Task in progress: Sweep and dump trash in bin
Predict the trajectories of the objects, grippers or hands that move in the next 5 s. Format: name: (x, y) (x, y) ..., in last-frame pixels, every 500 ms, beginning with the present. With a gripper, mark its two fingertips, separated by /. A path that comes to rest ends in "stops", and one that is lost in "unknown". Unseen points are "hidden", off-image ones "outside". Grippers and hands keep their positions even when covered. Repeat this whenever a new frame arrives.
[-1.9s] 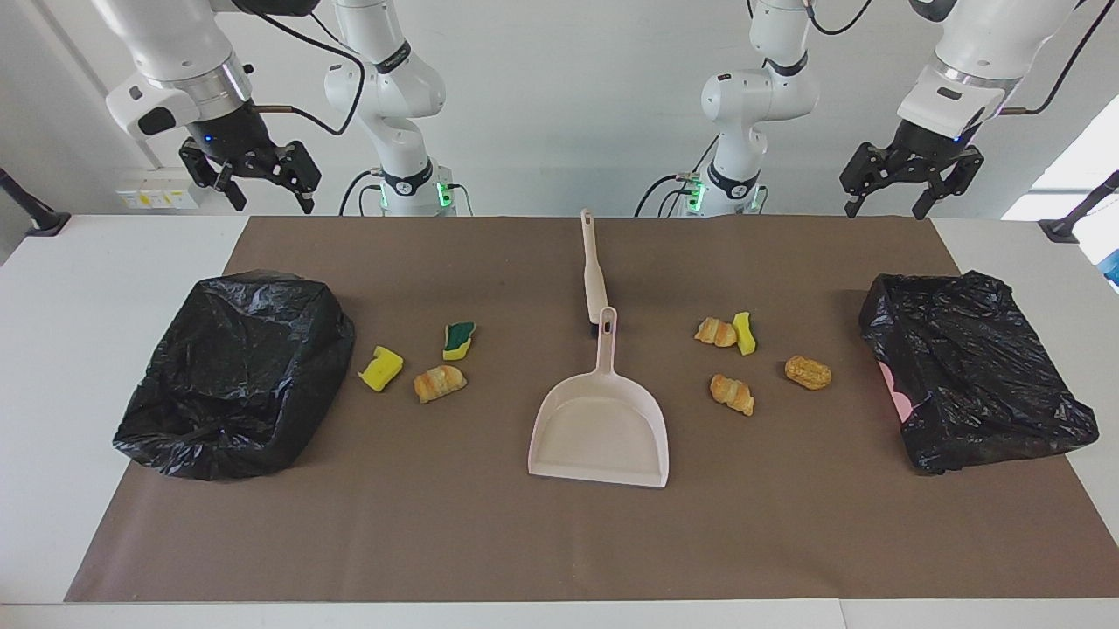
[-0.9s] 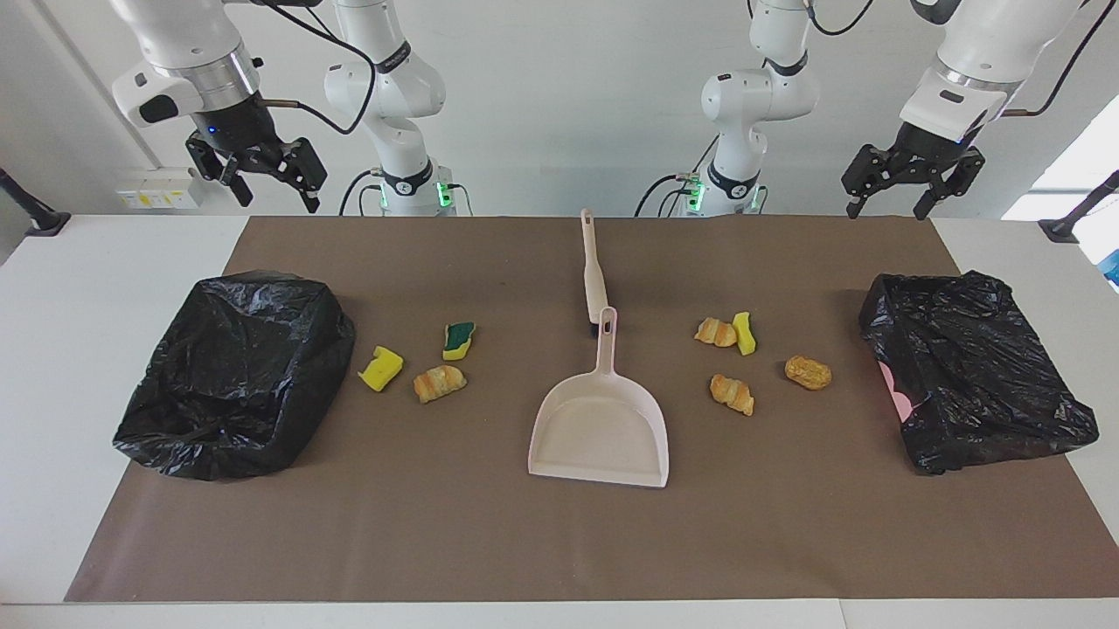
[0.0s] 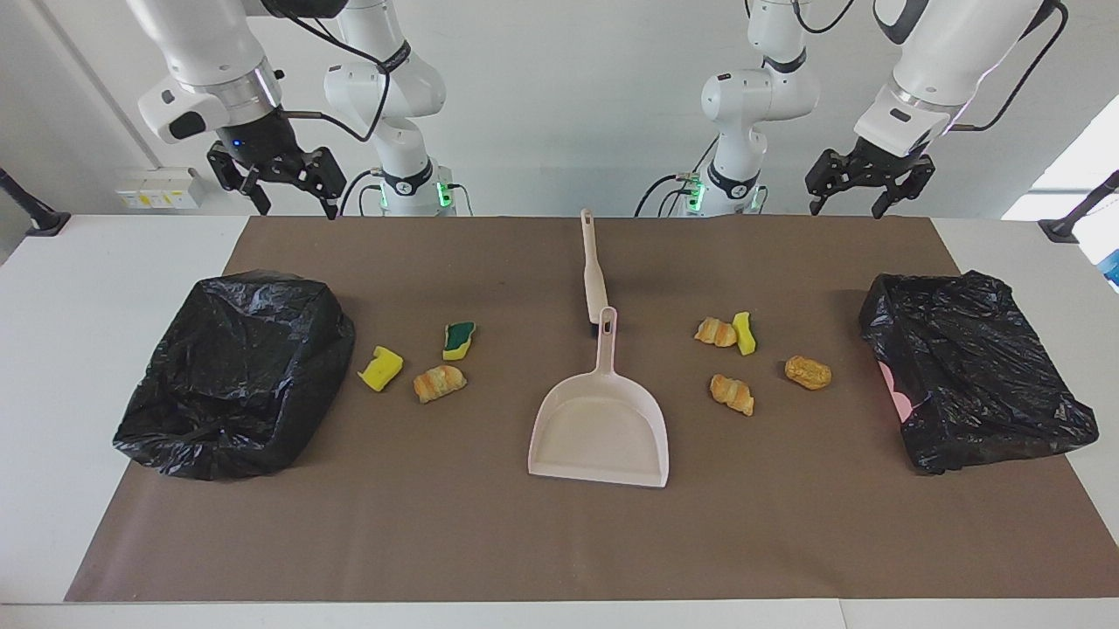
pale pink dustpan: (600, 419) (600, 419) (600, 419) (600, 419) (599, 419) (591, 419) (574, 424) (554, 419) (556, 388) (559, 357) (564, 336)
beige hand brush: (594, 274) (594, 274) (594, 274) (594, 274) hidden hidden (631, 255) (673, 253) (758, 277) (830, 328) (846, 359)
robot's left gripper: (816, 211)/(874, 213) (727, 215)/(781, 216) (635, 218)/(682, 221) (578, 231)/(619, 233) (574, 242)/(611, 243) (587, 242)/(598, 243) (606, 228)/(617, 229) (659, 207)/(671, 206) (735, 226)/(747, 225) (824, 271)/(837, 270) (831, 319)/(844, 319)
robot's right gripper: (271, 213)/(334, 217) (349, 282)/(410, 281) (452, 323)/(508, 325) (540, 344)/(592, 348) (578, 356)/(625, 361) (585, 358)/(613, 361) (585, 361)/(602, 363) (532, 357)/(550, 356) (510, 337)/(526, 328) (502, 323)/(510, 309) (510, 326)/(514, 312)

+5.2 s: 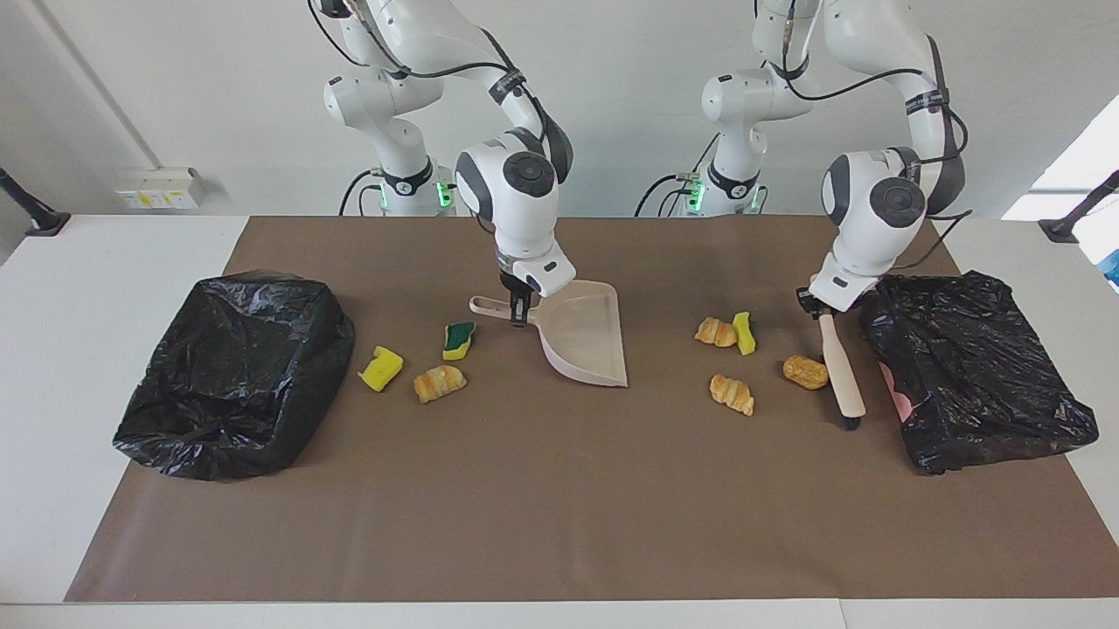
pale pink dustpan: (570, 328) (571, 323) (570, 323) (568, 325) (568, 325) (563, 325) (567, 320) (568, 319) (564, 320) (543, 327) (478, 325)
beige hand brush: (837, 363) (759, 345) (675, 323) (624, 293) (638, 277) (681, 241) (658, 249) (636, 272) (621, 292) (642, 290) (651, 264)
small croissant: (715, 332) (688, 323) (641, 305) (624, 288) (635, 288) (633, 288) (633, 288) (620, 291) (596, 296) (576, 304) (517, 299)
yellow-green sponge piece: (743, 332) (714, 324) (662, 306) (642, 291) (636, 328) (635, 328) (636, 327) (622, 332) (596, 342) (576, 349) (517, 348)
small croissant: (731, 393) (705, 389) (655, 379) (611, 362) (605, 351) (603, 347) (606, 343) (595, 340) (571, 340) (546, 348) (485, 348)
brown oval bread roll: (806, 372) (727, 360) (644, 348) (567, 334) (571, 318) (566, 316) (570, 312) (571, 311) (568, 312) (546, 318) (485, 316)
robot's left gripper: (817, 315)/(830, 314) (743, 301)/(756, 301) (663, 280)/(675, 281) (608, 251)/(619, 253) (630, 232)/(642, 233) (649, 205)/(659, 200) (620, 217)/(629, 212) (614, 244)/(625, 242) (610, 256)/(621, 258) (625, 247)/(637, 248) (628, 220)/(641, 219)
robot's right gripper: (518, 326)/(520, 312) (518, 325)/(518, 311) (519, 322)/(520, 309) (518, 323)/(519, 310) (517, 324)/(518, 310) (514, 321)/(515, 308) (519, 317)/(519, 304) (518, 317)/(519, 304) (515, 317)/(516, 303) (491, 320)/(493, 307) (424, 322)/(427, 307)

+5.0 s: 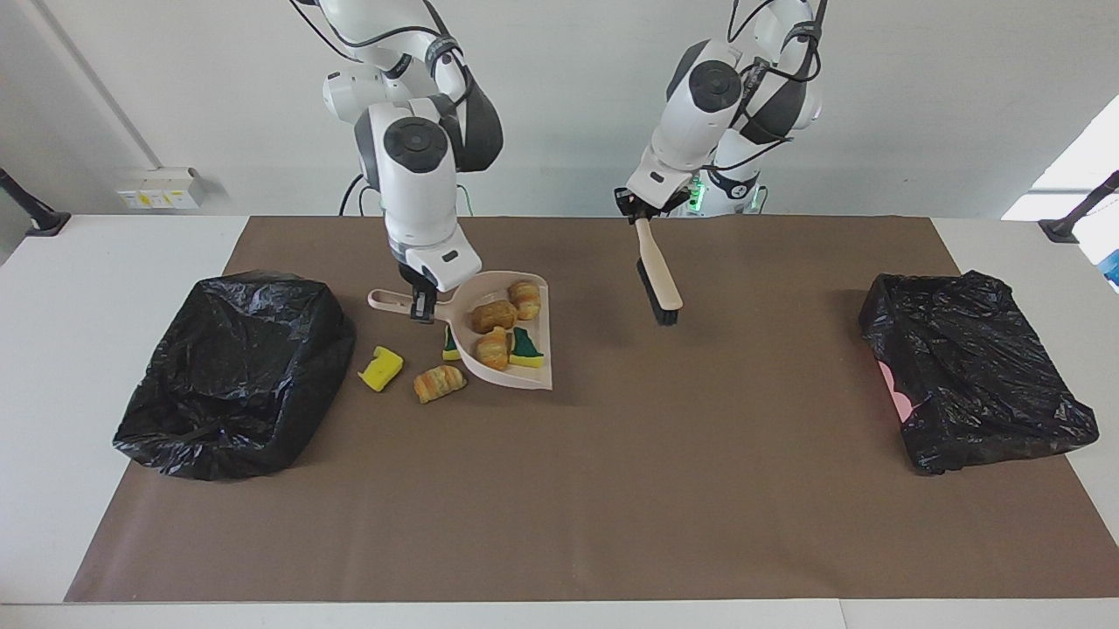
pale pink dustpan: (486, 325) (368, 326) (260, 318) (167, 311) (144, 313) (135, 312) (135, 305) (233, 316) (335, 341) (437, 362) (506, 370)
beige hand brush: (654, 264) (616, 271) (605, 274) (602, 277) stops
small croissant: (525, 299) (416, 296) (318, 289) (237, 287) (235, 296) (272, 309) stops
yellow-green sponge piece: (525, 348) (414, 346) (306, 338) (225, 336) (235, 341) (278, 345) (276, 341) hidden hidden (276, 341) (276, 341)
small croissant: (493, 348) (379, 349) (272, 342) (186, 338) (199, 349) (257, 367) stops
brown oval bread roll: (493, 316) (381, 316) (277, 308) (195, 303) (196, 311) (233, 331) (220, 339) hidden (220, 339) stops
robot's left gripper: (633, 221)/(645, 220) (591, 233)/(602, 232) (588, 237)/(599, 236) (583, 243)/(595, 242) (585, 246)/(625, 239) (646, 272)/(689, 263) (737, 258)/(785, 252) (802, 245)/(853, 240) (832, 232)/(889, 226) (822, 231)/(881, 229) (822, 231)/(880, 228)
robot's right gripper: (430, 322)/(433, 306) (310, 333)/(313, 317) (194, 317)/(199, 300) (87, 304)/(93, 287) (63, 302)/(68, 284) (53, 299)/(54, 279) (37, 282)/(38, 263) (160, 308)/(161, 291) (270, 328)/(279, 312) (384, 324)/(398, 313) (475, 311)/(493, 306)

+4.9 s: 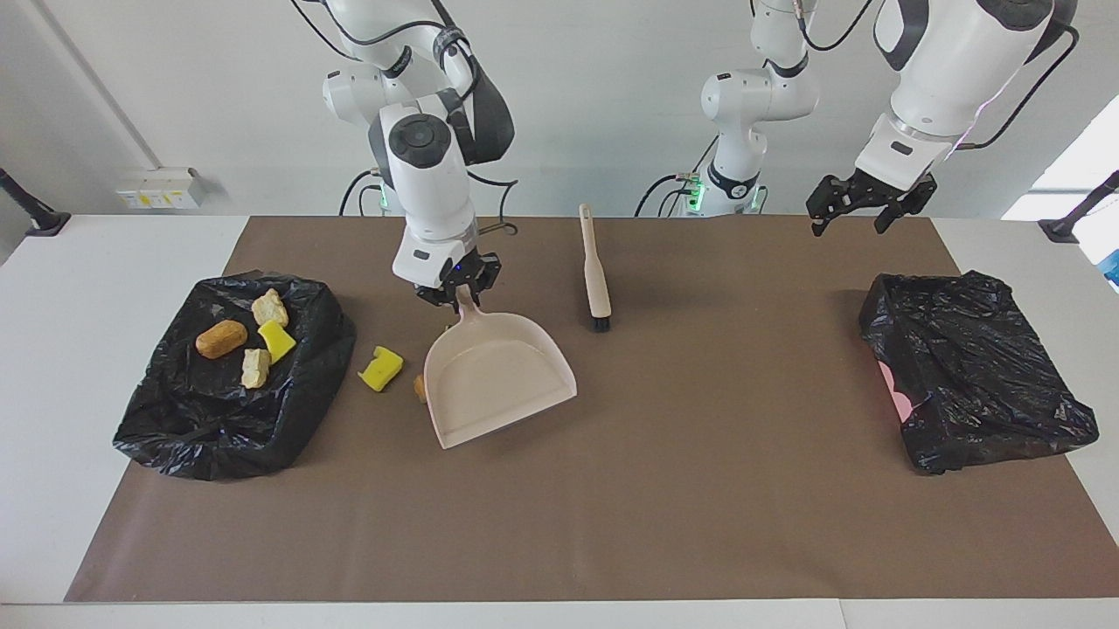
pale pink dustpan: (493, 367) (550, 380) (581, 411) stops
beige hand brush: (594, 273) (594, 273) (594, 273) (594, 273) (594, 273) (594, 273) (594, 273) (588, 268) (569, 248) (495, 266) (412, 298)
robot's left gripper: (819, 232)/(878, 228) (825, 225)/(883, 223) (829, 227)/(888, 225) (830, 227)/(889, 225) (831, 228)/(890, 225) (832, 228)/(890, 225) (830, 228)/(889, 226) (825, 242)/(883, 240) (811, 267)/(870, 267) (710, 307)/(766, 309) (588, 326)/(638, 335)
robot's right gripper: (455, 310)/(473, 304) (539, 318)/(556, 317) (578, 352)/(596, 353) (553, 345)/(601, 349) (555, 288)/(603, 289) (560, 248)/(603, 248) (572, 245)/(606, 245) (587, 245)/(599, 245) (571, 215)/(582, 216) (500, 225)/(512, 230) (423, 261)/(434, 266)

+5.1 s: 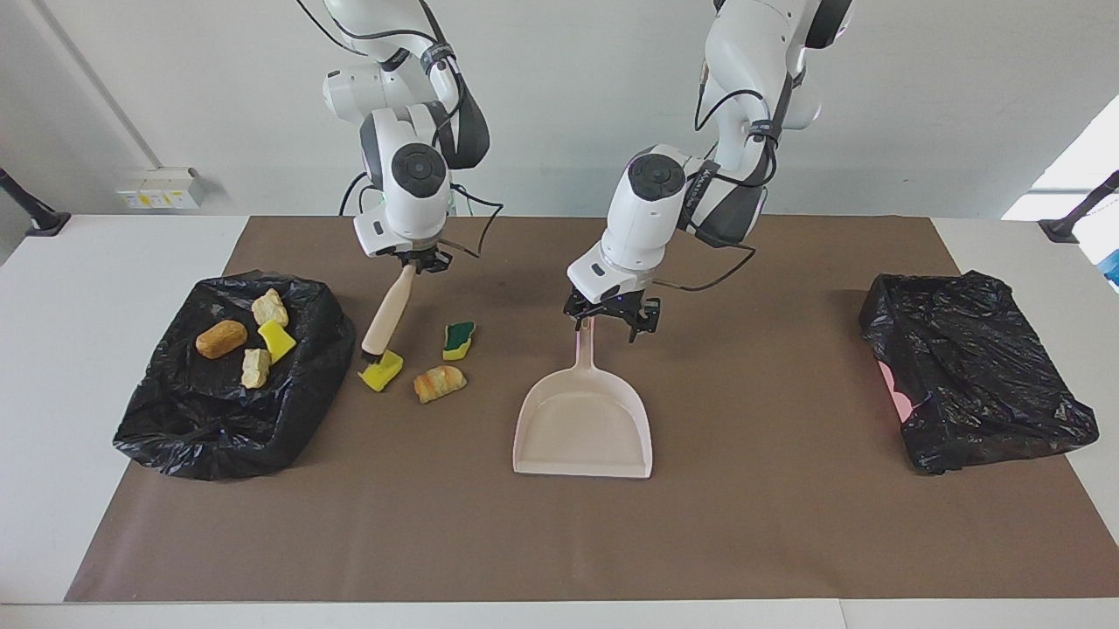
pale pink dustpan: (582, 412) (582, 412) (582, 412) (572, 414) (567, 414) (625, 379) (631, 348) (615, 347) stops
beige hand brush: (392, 306) (383, 317) (402, 325) (409, 323) (389, 321) (397, 316) (431, 323) (489, 323) (549, 310) (554, 298) (505, 328)
notched yellow sponge piece: (381, 369) (393, 368) (417, 367) (442, 363) (449, 362) (449, 362) (455, 362) (511, 362) (560, 368) (585, 380) (592, 388)
yellow-green sponge piece: (458, 341) (458, 341) (458, 341) (464, 336) (467, 334) (467, 334) (469, 334) (516, 330) (570, 316) (610, 319) (619, 341)
striped bread piece: (439, 383) (443, 383) (450, 383) (475, 384) (484, 384) (484, 384) (485, 385) (524, 394) (546, 396) stops
robot's left gripper: (580, 328)/(629, 338) (562, 319)/(607, 331) (566, 325)/(606, 336) (572, 332)/(600, 340) (595, 339)/(611, 345) (683, 313)/(697, 326) (703, 305)/(711, 319) (675, 310)/(681, 324) stops
robot's right gripper: (407, 265)/(419, 270) (381, 285)/(393, 290) (396, 290)/(408, 291) (412, 284)/(425, 283) (382, 280)/(396, 280) (389, 277)/(402, 277) (424, 285)/(437, 286) (477, 295)/(490, 295) (542, 277)/(554, 276) (557, 254)/(569, 252) (484, 293)/(497, 293)

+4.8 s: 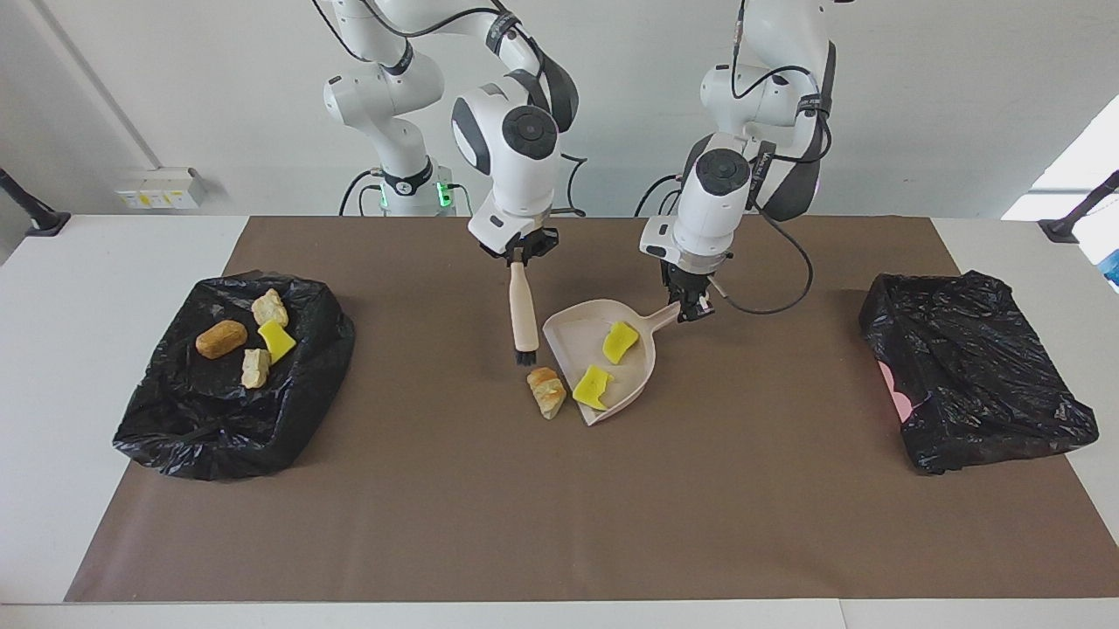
pale pink dustpan: (610, 351) (610, 351) (614, 355) (618, 358) (696, 361) (836, 353) (958, 334) (1021, 317) (1025, 308) (1023, 304) (1034, 295)
beige hand brush: (521, 302) (484, 364) (515, 348) (545, 332) (516, 313) (575, 284) (599, 275) (609, 268) stops
notched yellow sponge piece: (591, 386) (594, 389) (611, 387) (628, 384) (719, 385) (869, 370) (991, 350) (1052, 336) (1042, 332) (1002, 341) (981, 348)
yellow-green sponge piece: (619, 341) (619, 342) (623, 343) (628, 344) (702, 342) (830, 328) (942, 310) (1003, 297) (1005, 295) (973, 306) (950, 314)
striped bread piece: (546, 391) (547, 390) (573, 373) (600, 356) (676, 363) (809, 355) (928, 340) (988, 327) (977, 324) (951, 345) (944, 360)
robot's left gripper: (673, 307)/(682, 320) (673, 307)/(682, 319) (673, 307)/(682, 319) (678, 309)/(688, 321) (752, 293)/(767, 304) (875, 263)/(895, 271) (992, 243)/(1014, 250) (1062, 227)/(1085, 234) (1086, 217)/(1108, 226) (1094, 221)/(1116, 232) outside
robot's right gripper: (509, 265)/(522, 265) (471, 327)/(484, 326) (541, 298)/(552, 294) (520, 298)/(532, 293) (498, 275)/(511, 273) (566, 248)/(578, 248) (602, 244)/(614, 244) (592, 236)/(616, 236) (560, 230)/(606, 229) (484, 257)/(537, 251) (379, 285)/(437, 279)

